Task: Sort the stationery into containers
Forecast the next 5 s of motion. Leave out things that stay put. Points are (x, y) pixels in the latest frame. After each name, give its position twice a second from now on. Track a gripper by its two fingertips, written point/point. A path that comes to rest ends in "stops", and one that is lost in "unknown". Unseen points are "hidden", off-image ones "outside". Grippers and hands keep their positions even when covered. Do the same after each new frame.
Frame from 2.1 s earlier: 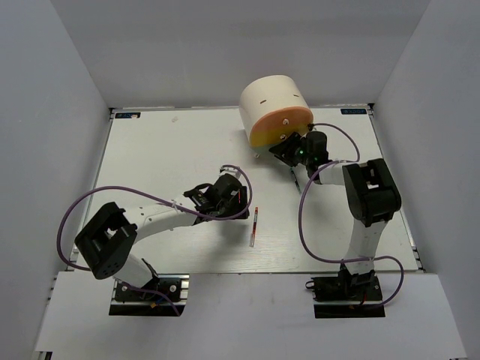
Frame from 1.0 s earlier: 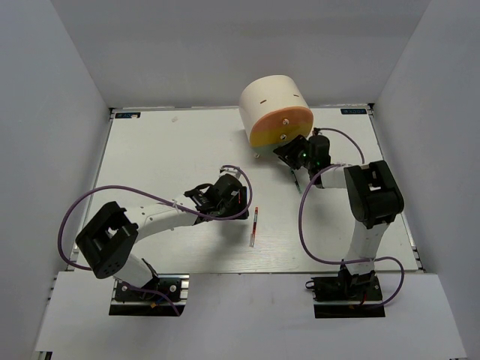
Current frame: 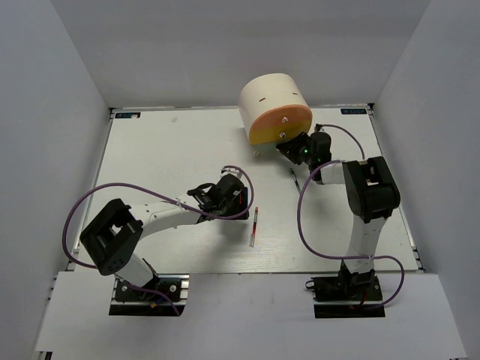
red pen: (254, 227) (254, 227) (254, 227) (255, 225) (255, 223) (265, 197) (279, 162) hidden hidden hidden hidden
robot's left gripper: (232, 214)/(248, 214) (234, 213)/(250, 213) (244, 210)/(260, 213) (253, 213)/(260, 214) (257, 214)/(259, 215) (279, 177)/(281, 177) (287, 132)/(289, 133) (288, 125)/(289, 126) (281, 125)/(282, 126) (280, 128)/(281, 129) (276, 129)/(285, 135)
robot's right gripper: (279, 147)/(281, 149) (281, 159)/(283, 161) (279, 162)/(287, 170) (291, 170)/(299, 177) (301, 169)/(309, 176) (309, 171)/(311, 171) (313, 172)/(313, 172) (315, 172)/(315, 172) (315, 175)/(315, 175) (314, 175)/(314, 175) (310, 177)/(315, 176)

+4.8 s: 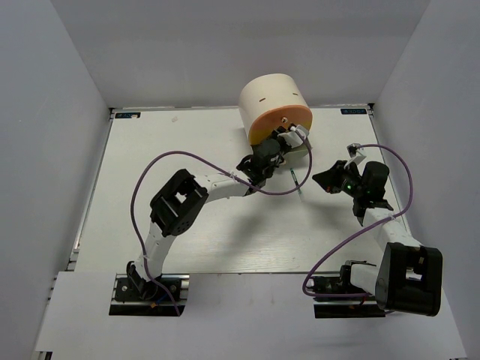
green pen: (297, 184) (297, 184) (297, 184) (297, 184) (295, 189) (288, 185) (279, 144) (281, 147) (282, 147) (282, 148) hidden
robot's left gripper: (279, 129)/(283, 132) (276, 124)/(289, 134) (247, 121)/(273, 131) (206, 171)/(231, 172) (201, 177)/(226, 176) stops
robot's right gripper: (314, 175)/(314, 175) (304, 181)/(318, 178) (298, 184)/(308, 181) (293, 183)/(302, 179) (298, 189)/(298, 189) (291, 187)/(291, 187) (291, 142)/(291, 142) (292, 144)/(292, 143) (291, 141)/(291, 141) (292, 147)/(292, 147) (290, 163)/(290, 163)

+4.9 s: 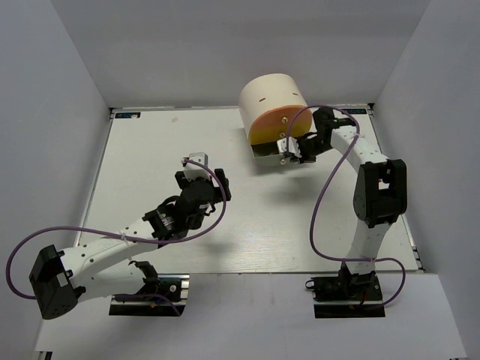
round cream drawer cabinet: (275, 114) (275, 114) (275, 114) (275, 113) (275, 113) (275, 113) (275, 113) (274, 113) (272, 114) (265, 115) (263, 115)
grey-green drawer: (282, 152) (281, 150) (280, 148) (279, 146) (279, 146) (279, 146) (279, 146) (278, 146) (275, 146) (263, 148) (261, 148)
robot's right gripper: (290, 161)/(290, 161) (287, 157)/(287, 157) (285, 147)/(285, 147) (282, 143)/(282, 143) (291, 155)/(291, 155) (332, 136)/(332, 136) (320, 121)/(320, 121) (311, 124)/(312, 124) (307, 126)/(308, 125) (297, 130)/(297, 130) (307, 151)/(324, 140)

